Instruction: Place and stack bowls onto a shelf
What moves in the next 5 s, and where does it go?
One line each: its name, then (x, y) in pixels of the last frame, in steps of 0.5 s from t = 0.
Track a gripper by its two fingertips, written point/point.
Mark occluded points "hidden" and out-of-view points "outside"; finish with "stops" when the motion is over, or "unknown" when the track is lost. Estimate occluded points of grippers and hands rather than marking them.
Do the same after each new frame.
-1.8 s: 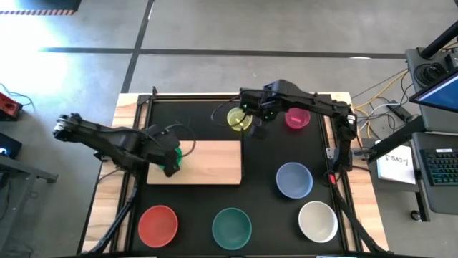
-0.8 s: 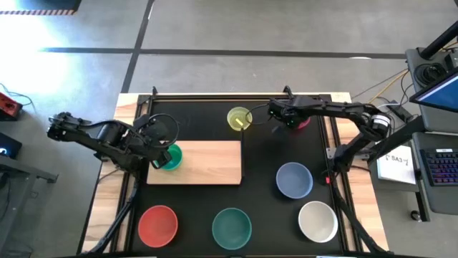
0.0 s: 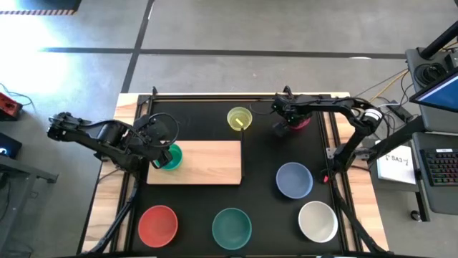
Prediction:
pink cup: (297, 118) (297, 118) (272, 96) (236, 138) (230, 169) (223, 178) (220, 179) (219, 176) (220, 162) (207, 148) (182, 138)
left gripper: (170, 148)/(160, 167) (170, 148)/(160, 167) (174, 148)/(165, 166) (192, 150)/(182, 164) (206, 161)/(203, 171) (212, 175)/(208, 184) (212, 182)/(208, 189) (210, 184)/(209, 187) (213, 173)/(211, 175) (204, 159)/(203, 162) (184, 148)/(182, 151)
right gripper: (293, 118)/(288, 123) (291, 118)/(288, 121) (271, 100)/(269, 103) (246, 139)/(245, 143) (244, 169)/(244, 172) (238, 176)/(239, 180) (234, 177)/(237, 181) (232, 175)/(236, 180) (226, 163)/(232, 172) (226, 147)/(234, 157) (229, 127)/(236, 136)

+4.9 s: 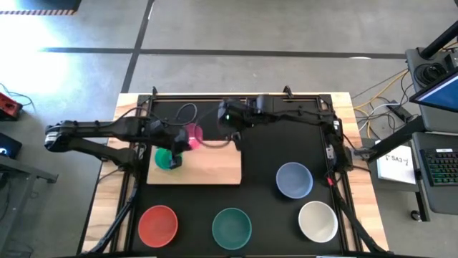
pink cup: (190, 136) (171, 145) (167, 152) (170, 156) stops
left gripper: (191, 147)/(190, 150) (174, 154)/(171, 157) (170, 161)/(167, 163) (170, 164)/(168, 166) (171, 164)/(168, 167) (171, 163)/(167, 167) (173, 161)/(167, 168) (176, 154)/(168, 169) (177, 151)/(167, 168) stops
right gripper: (229, 133)/(238, 142) (231, 116)/(236, 126) (233, 109)/(238, 120) (233, 109)/(238, 120) (233, 108)/(239, 120) (232, 104)/(240, 117) (231, 103)/(242, 116) (229, 113)/(241, 120) (232, 117)/(237, 126) (234, 118)/(236, 127) (235, 120)/(235, 127)

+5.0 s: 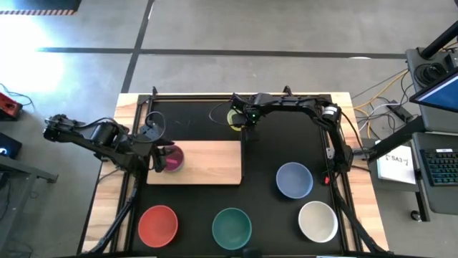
yellow cup: (239, 119) (241, 112) (235, 97) (225, 136) (221, 155) (219, 168) (218, 178) (217, 167) (205, 146) (178, 150) (168, 155)
left gripper: (176, 150)/(166, 166) (176, 150)/(166, 166) (176, 150)/(167, 167) (191, 149)/(189, 159) (199, 161)/(198, 168) (206, 177)/(205, 181) (211, 188)/(210, 190) (211, 177)/(210, 180) (203, 159)/(202, 162) (177, 159)/(174, 163) (165, 163)/(162, 166)
right gripper: (235, 120)/(235, 127) (236, 117)/(235, 121) (232, 102)/(232, 106) (232, 141)/(233, 144) (232, 158)/(233, 161) (231, 170)/(233, 173) (229, 176)/(233, 181) (222, 163)/(231, 173) (226, 147)/(238, 156) (234, 137)/(242, 148) (238, 136)/(245, 148)

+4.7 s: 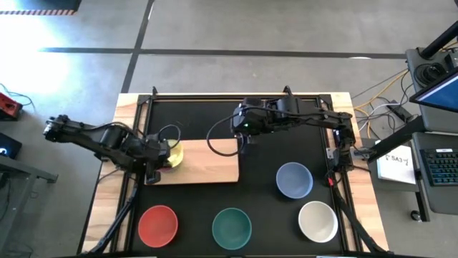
blue bowl: (294, 180) (294, 180) (294, 180) (294, 180) (294, 180) (294, 180) (294, 180) (295, 180) (278, 191) (255, 202) (229, 206)
left gripper: (165, 162)/(162, 166) (165, 163)/(162, 167) (165, 164)/(162, 169) (171, 162)/(169, 172) (182, 163)/(183, 172) (186, 164)/(186, 173) (189, 164)/(189, 174) (192, 165)/(191, 174) (193, 169)/(190, 178) (194, 177)/(190, 186) (199, 189)/(191, 198)
right gripper: (237, 135)/(244, 147) (239, 137)/(246, 148) (241, 138)/(247, 149) (243, 138)/(249, 150) (250, 142)/(254, 154) (261, 157)/(261, 168) (272, 173)/(269, 182) (281, 186)/(276, 192) (273, 199)/(271, 204) (263, 208)/(262, 213) (247, 207)/(247, 212)

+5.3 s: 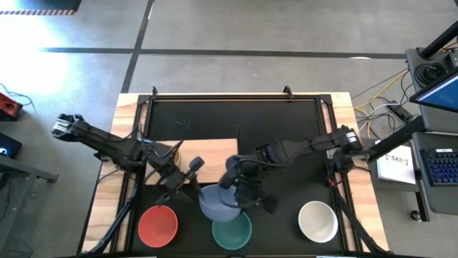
blue bowl: (220, 203) (219, 198) (218, 192) (220, 182) (217, 172) (214, 164) (210, 156) stops
white bowl: (318, 221) (318, 221) (318, 221) (318, 221) (318, 221) (318, 221) (318, 221) (318, 221) (318, 221) (318, 221) (310, 227)
left gripper: (203, 197)/(193, 203) (204, 198)/(197, 203) (205, 200)/(202, 203) (208, 191)/(205, 194) (208, 183)/(206, 186) (208, 176)/(206, 179) (208, 168)/(205, 173) (203, 173)/(199, 180) (199, 178)/(192, 188) (195, 183)/(185, 195) (194, 185)/(185, 197)
right gripper: (237, 203)/(238, 207) (235, 199)/(237, 202) (232, 194)/(236, 197) (228, 184)/(238, 192) (232, 180)/(243, 190) (238, 177)/(247, 188) (245, 175)/(252, 187) (265, 192)/(267, 202) (285, 209)/(283, 217) (305, 226)/(298, 232) (300, 232)/(295, 237)

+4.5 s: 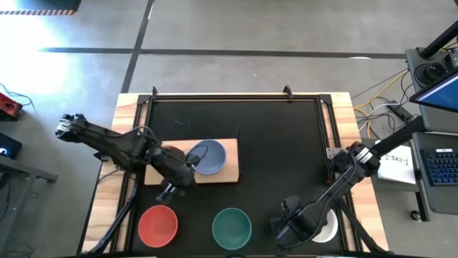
white bowl: (318, 221) (310, 227) (303, 233) (265, 230) (237, 225) (232, 225) (232, 226) (227, 221) (224, 217) (227, 206) (228, 196)
left gripper: (195, 183)/(185, 195) (194, 185)/(185, 197) (193, 188)/(185, 199) (185, 201)/(176, 215) (192, 210)/(180, 221) (211, 214)/(194, 216) (217, 214)/(203, 216) (213, 215)/(205, 218) (208, 214)/(205, 216) (211, 205)/(207, 207) (213, 195)/(210, 198)
right gripper: (305, 226)/(298, 232) (300, 232)/(295, 237) (295, 238)/(292, 242) (273, 236)/(271, 240) (255, 229)/(254, 233) (251, 226)/(252, 230) (251, 226)/(252, 230) (246, 221)/(248, 225) (238, 218)/(244, 224) (231, 209)/(245, 217) (230, 198)/(248, 205)

